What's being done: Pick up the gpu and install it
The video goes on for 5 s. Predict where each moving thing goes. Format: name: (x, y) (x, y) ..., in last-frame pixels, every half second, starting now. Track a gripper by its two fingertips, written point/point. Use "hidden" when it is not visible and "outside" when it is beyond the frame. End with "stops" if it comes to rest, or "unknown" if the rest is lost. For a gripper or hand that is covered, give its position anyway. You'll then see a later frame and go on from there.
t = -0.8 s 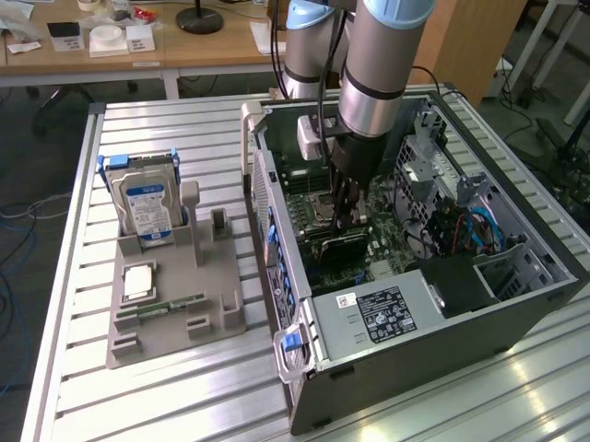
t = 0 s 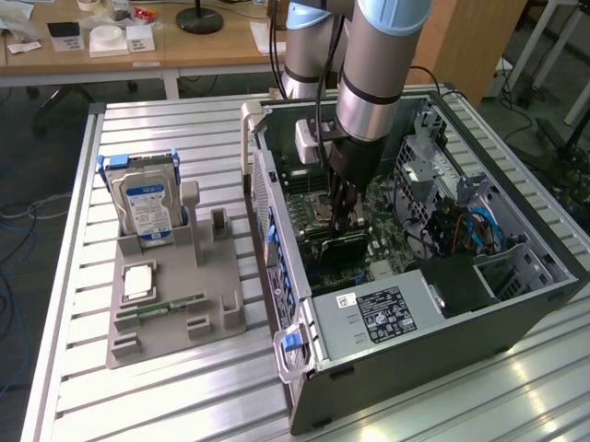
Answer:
robot gripper: (340, 235)/(338, 230) (340, 236)/(338, 231) (339, 237)/(337, 232) (338, 237)/(337, 233) (338, 238)/(336, 233) (338, 238)/(336, 233) (338, 238)/(336, 233) (338, 238)/(336, 233) (339, 231)/(337, 226) (340, 224)/(338, 220) (340, 218)/(339, 213)

